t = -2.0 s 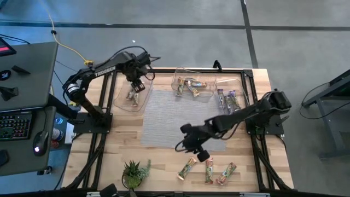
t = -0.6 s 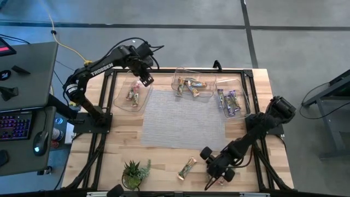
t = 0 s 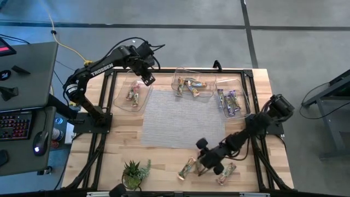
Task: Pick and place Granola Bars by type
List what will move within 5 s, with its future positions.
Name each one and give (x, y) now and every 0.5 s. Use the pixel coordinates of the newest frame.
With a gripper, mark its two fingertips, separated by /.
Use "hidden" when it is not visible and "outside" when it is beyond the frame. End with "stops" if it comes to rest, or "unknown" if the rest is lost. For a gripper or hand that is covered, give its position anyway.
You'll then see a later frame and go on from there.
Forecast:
granola bar with red ends and blue back: (200, 166) (193, 153) (191, 152) (192, 152) (193, 152) (194, 152) (191, 152) (188, 149) (166, 111) (146, 95) (137, 87)
robot's left gripper: (147, 74)/(149, 78) (147, 74)/(150, 78) (148, 75)/(150, 79) (147, 75)/(150, 79) (148, 75)/(150, 79) (148, 75)/(150, 79) (148, 75)/(150, 79) (148, 75)/(151, 79) (146, 69)/(149, 73) (132, 47)/(136, 52) (134, 52)/(138, 57)
robot's right gripper: (201, 163)/(198, 160) (193, 151)/(191, 147) (187, 153)/(185, 148) (185, 152)/(183, 147) (194, 155)/(189, 149) (195, 154)/(189, 150) (194, 153)/(188, 150) (191, 151)/(188, 149) (167, 116)/(166, 113) (141, 90)/(142, 86) (137, 87)/(138, 84)

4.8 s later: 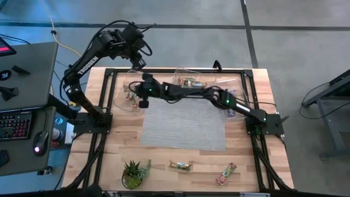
granola bar with red ends and blue back: (135, 89) (140, 85) stops
pink and green granola bar: (226, 173) (226, 173) (226, 173) (226, 173) (226, 173) (226, 173) (226, 173) (227, 173) (215, 168) (181, 130) (151, 101)
robot's left gripper: (134, 51)/(138, 56) (134, 52)/(138, 57) (131, 56)/(135, 61) (130, 57)/(134, 62) (131, 58)/(135, 63) (132, 59)/(136, 63) (133, 59)/(137, 64) (133, 58)/(138, 63) (135, 57)/(139, 62) (138, 53)/(142, 58) (134, 51)/(138, 56)
robot's right gripper: (135, 90)/(135, 87) (136, 86)/(137, 81) (156, 90)/(154, 85) (195, 114)/(194, 106) (221, 146)/(220, 139) (223, 179)/(218, 173) (226, 181)/(221, 175) (226, 181)/(221, 176) (219, 183)/(219, 183) (176, 127)/(176, 125) (141, 85)/(141, 84)

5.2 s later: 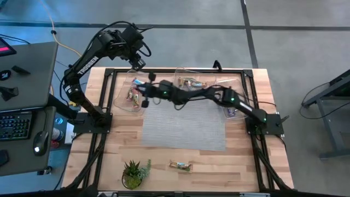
robot's left gripper: (133, 53)/(137, 58) (132, 53)/(136, 58) (135, 65)/(139, 69) (140, 93)/(141, 98) (150, 118)/(151, 124) (152, 122)/(153, 128) stops
robot's right gripper: (134, 87)/(134, 86) (130, 92)/(131, 87) (145, 94)/(145, 88) (184, 100)/(184, 94) (182, 136)/(182, 130) (188, 163)/(186, 156) (184, 172)/(183, 166) (179, 166)/(179, 160) (182, 168)/(182, 160) (185, 172)/(185, 163) (185, 168)/(185, 163)

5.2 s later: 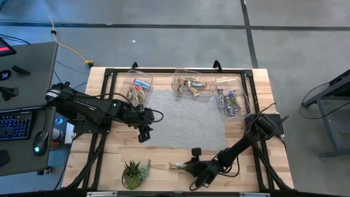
granola bar with gold ends: (180, 166) (189, 113) (196, 88) (197, 89) (197, 89) (198, 89) stops
robot's left gripper: (152, 124)/(153, 129) (152, 124)/(153, 130) (152, 124)/(153, 129) (152, 124)/(153, 130) (152, 124)/(153, 130) (152, 124)/(153, 130) (152, 124)/(153, 130) (133, 100)/(136, 105) (121, 97)/(123, 101) (124, 93)/(127, 96) (132, 99)/(134, 103)
robot's right gripper: (184, 168)/(184, 163) (191, 120)/(193, 117) (194, 88)/(196, 85) (196, 88)/(198, 84) (196, 88)/(198, 84) (188, 86)/(189, 83) (196, 86)/(199, 82) (201, 92)/(203, 87) (220, 104)/(221, 98) (226, 107)/(226, 101) (221, 103)/(223, 98)

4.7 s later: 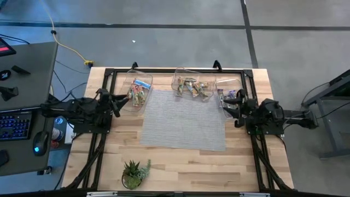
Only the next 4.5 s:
robot's left gripper: (127, 95)/(129, 99) (135, 103)/(137, 107) stops

